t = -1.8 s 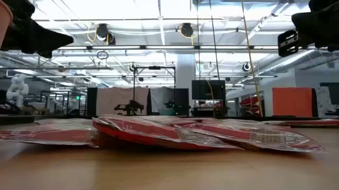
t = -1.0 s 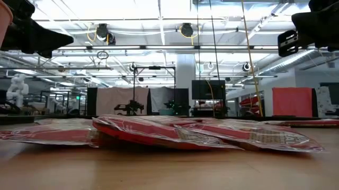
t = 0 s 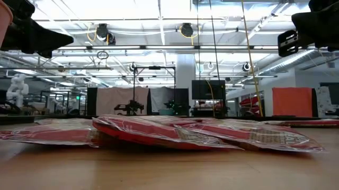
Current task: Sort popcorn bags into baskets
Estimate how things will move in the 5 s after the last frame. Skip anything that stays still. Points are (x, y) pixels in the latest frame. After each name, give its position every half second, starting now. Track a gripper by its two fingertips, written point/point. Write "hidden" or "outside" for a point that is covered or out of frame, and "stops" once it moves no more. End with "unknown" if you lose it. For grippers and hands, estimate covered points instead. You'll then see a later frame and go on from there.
robot's left gripper: (73, 39)/(72, 39) (73, 39)/(72, 39) (73, 39)/(72, 39) (73, 39)/(72, 39) (73, 39)/(72, 39) (73, 39)/(72, 39) (73, 39)/(72, 38) (73, 39)/(72, 38) (73, 38)/(72, 37) (74, 40)/(73, 39) outside
robot's right gripper: (301, 12)/(301, 12) (301, 12)/(301, 12) (301, 12)/(301, 12) (301, 12)/(301, 12) (301, 12)/(301, 12) (301, 11)/(301, 11) (295, 9)/(295, 9) outside outside outside outside

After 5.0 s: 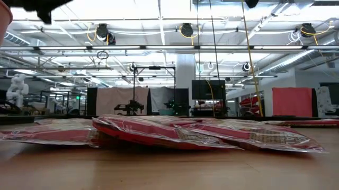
red popcorn bag: (224, 122) (224, 122) (224, 122) (224, 122) (224, 122) (223, 122) (213, 113) (208, 103) (214, 103) (212, 97) (211, 94)
robot's left gripper: outside outside (124, 19)/(124, 19) (150, 38)/(150, 38) (157, 37)/(156, 37) (159, 31)/(159, 30) (159, 31)/(159, 31) (161, 34)/(161, 34) (188, 43)/(188, 40) (196, 73)/(199, 80) (195, 83)/(196, 86)
robot's right gripper: outside (235, 27)/(235, 27) (259, 88)/(259, 90) (263, 106)/(263, 108) (259, 123)/(262, 123) (250, 125)/(253, 126) (234, 101)/(234, 101) (239, 83)/(239, 83) (245, 88)/(245, 88) (228, 66)/(228, 66) (226, 61)/(226, 61)

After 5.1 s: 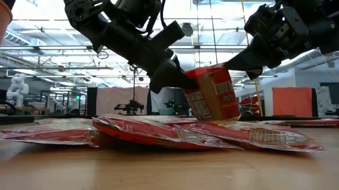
red popcorn bag: (211, 93) (199, 78) (179, 51) (173, 35) (167, 19) (159, 12) (156, 4) (153, 6) (144, 13) (135, 45) (134, 72)
robot's left gripper: (195, 84)/(196, 85) (187, 58)/(187, 60) (170, 35)/(171, 35) (157, 23)/(157, 24) (155, 9)/(155, 10) outside outside outside outside outside (138, 54)/(131, 51)
robot's right gripper: (226, 60)/(226, 60) (217, 38)/(217, 41) (215, 42)/(217, 48) (209, 28)/(210, 40) (190, 26)/(191, 38) (182, 29)/(184, 30) (176, 13)/(178, 12) outside (163, 3)/(163, 4) (152, 37)/(152, 37) (150, 60)/(151, 60)

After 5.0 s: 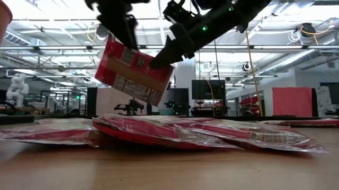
red popcorn bag: (134, 72) (136, 76) (131, 77) (92, 33) hidden hidden hidden hidden hidden hidden hidden
robot's left gripper: (138, 54)/(131, 51) (140, 73)/(137, 74) (137, 72)/(136, 73) (100, 25)/(98, 24) outside outside outside outside outside outside outside
robot's right gripper: (150, 60)/(151, 60) (153, 65)/(153, 65) (151, 60)/(152, 60) (168, 35)/(170, 38) (182, 31)/(183, 37) (187, 5)/(187, 16) (191, 3)/(193, 14) (190, 4)/(192, 15) (189, 8)/(191, 18) (189, 13)/(191, 22) (187, 18)/(189, 25)

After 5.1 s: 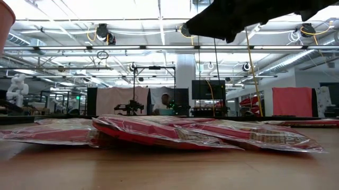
red popcorn bag: (307, 123) (307, 123) (307, 123) (307, 123) (307, 123) (307, 123) (308, 123) (309, 122) (297, 119) (244, 112) (237, 121)
red popcorn bag: (250, 136) (250, 136) (250, 136) (250, 136) (250, 136) (250, 136) (250, 136) (250, 136) (250, 136) (251, 136) (257, 136)
robot's left gripper: outside (76, 8)/(74, 7) (92, 13)/(88, 9) (91, 16)/(87, 12) (91, 16)/(88, 12) (92, 17)/(89, 13) (92, 24)/(89, 21) (93, 26)/(90, 24) (94, 27)/(92, 25) (98, 30)/(95, 30) (107, 45)/(103, 46)
robot's right gripper: (186, 19)/(189, 26) (181, 44)/(185, 49) (189, 75)/(195, 79) (274, 79)/(273, 76) (314, 114)/(305, 108) (307, 127)/(297, 118) (293, 115)/(286, 107) (300, 130)/(294, 124) (271, 119)/(271, 119) (194, 74)/(194, 74) (208, 80)/(208, 80)

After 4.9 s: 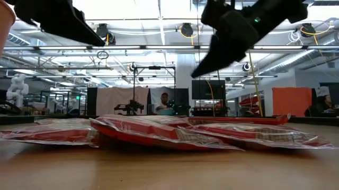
red popcorn bag: (237, 121) (237, 121) (237, 121) (235, 121) (224, 115) (195, 78) (193, 76) (191, 75) (170, 62) (145, 46) hidden
robot's left gripper: (105, 45)/(101, 45) (112, 45)/(109, 47) (114, 46)/(113, 47) (114, 46)/(113, 47) (115, 45)/(113, 46) (128, 28)/(124, 25) (158, 42)/(156, 33) (176, 68)/(177, 65) (171, 60)/(171, 59) (141, 30)/(141, 30) outside
robot's right gripper: (195, 72)/(195, 72) (274, 99)/(265, 94) (300, 111)/(281, 99) (274, 128)/(261, 114) (246, 107)/(246, 107) (194, 30)/(194, 30) (183, 22)/(183, 22) (183, 22)/(183, 22) (187, 13)/(188, 14) (203, 19)/(210, 26) outside/(189, 15)

